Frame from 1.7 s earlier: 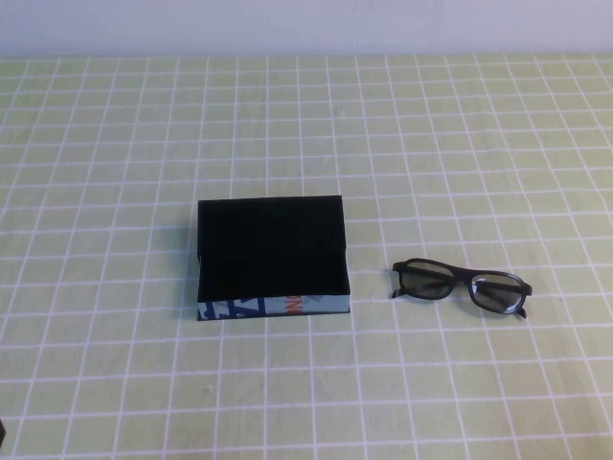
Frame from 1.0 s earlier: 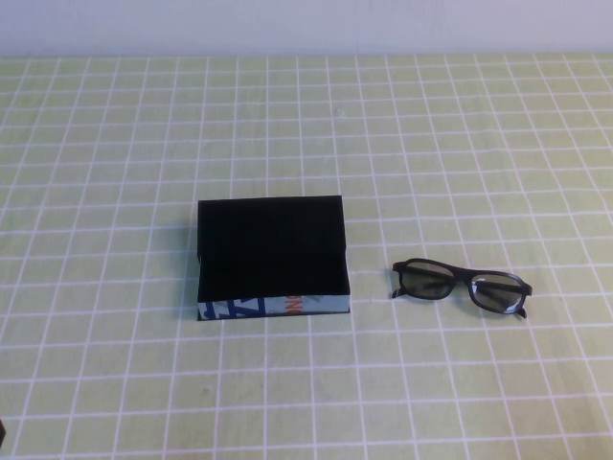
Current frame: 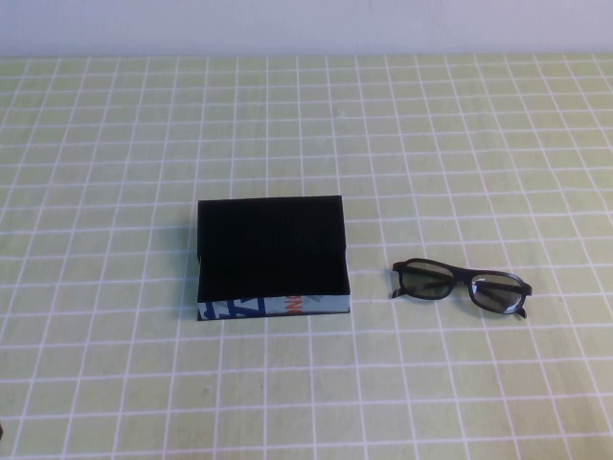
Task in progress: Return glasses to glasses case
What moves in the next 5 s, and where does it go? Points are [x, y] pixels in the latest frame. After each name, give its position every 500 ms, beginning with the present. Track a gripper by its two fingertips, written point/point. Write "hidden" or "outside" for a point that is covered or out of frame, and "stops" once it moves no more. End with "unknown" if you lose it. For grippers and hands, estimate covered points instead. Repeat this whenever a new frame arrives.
black glasses: [461, 286] [461, 286] [461, 286] [461, 286] [461, 286] [461, 286] [461, 286] [461, 286] [461, 286] [460, 289] [450, 273]
robot's left gripper: outside outside outside outside outside [10, 226]/[10, 226] [49, 302]/[49, 302] [92, 332]/[92, 332] stops
robot's right gripper: outside outside outside outside outside outside [562, 167]/[562, 167] [495, 230]/[510, 211] [461, 271]/[479, 251] [437, 276]/[452, 260] [435, 275]/[436, 274]

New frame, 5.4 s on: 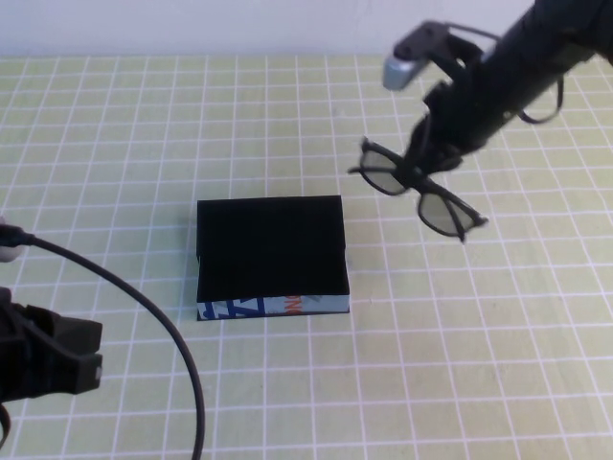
black glasses: [417, 190] [296, 207] [284, 267] [275, 279] stops
black glasses case with printed side: [273, 257] [273, 257] [273, 257] [273, 257] [273, 257] [273, 257] [273, 257] [273, 257] [272, 254] [270, 255] [269, 270]
robot's left gripper: [94, 337]/[94, 337] [93, 336]/[93, 336] [94, 336]/[94, 336] [93, 337]/[93, 337] [89, 341]/[89, 341] [115, 321]/[115, 321] [227, 331]/[227, 331] [238, 331]/[238, 331] [242, 311]/[242, 311] [240, 306]/[240, 306] [256, 294]/[256, 294]
robot's right gripper: [401, 178]/[402, 177] [248, 205]/[248, 204] [266, 264]/[266, 262] [255, 270]/[255, 267] [250, 263]/[252, 254] [227, 195]/[229, 191] [271, 138]/[271, 138] [356, 161]/[356, 161] [334, 199]/[334, 199] [310, 210]/[310, 210] [260, 224]/[260, 224]

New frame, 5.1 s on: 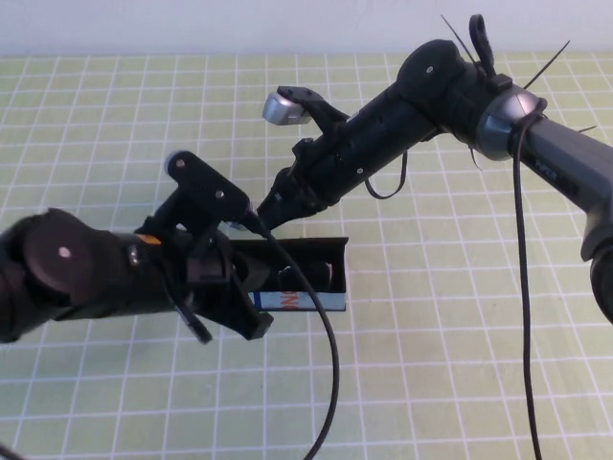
robot's left gripper: [263, 277]/[263, 277] [105, 195]/[105, 195] outside outside outside outside outside outside outside outside [18, 423]/[18, 423]
robot's right gripper: [257, 224]/[257, 224] [243, 273]/[243, 273] [254, 279]/[254, 279] [259, 283]/[259, 283] [266, 234]/[266, 234] outside outside outside outside stops

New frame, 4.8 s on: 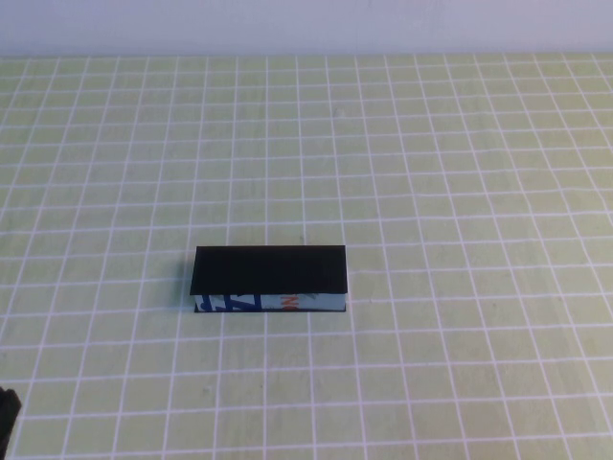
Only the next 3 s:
robot's left gripper: [7, 399]/[7, 399] [9, 434]/[9, 434] stops

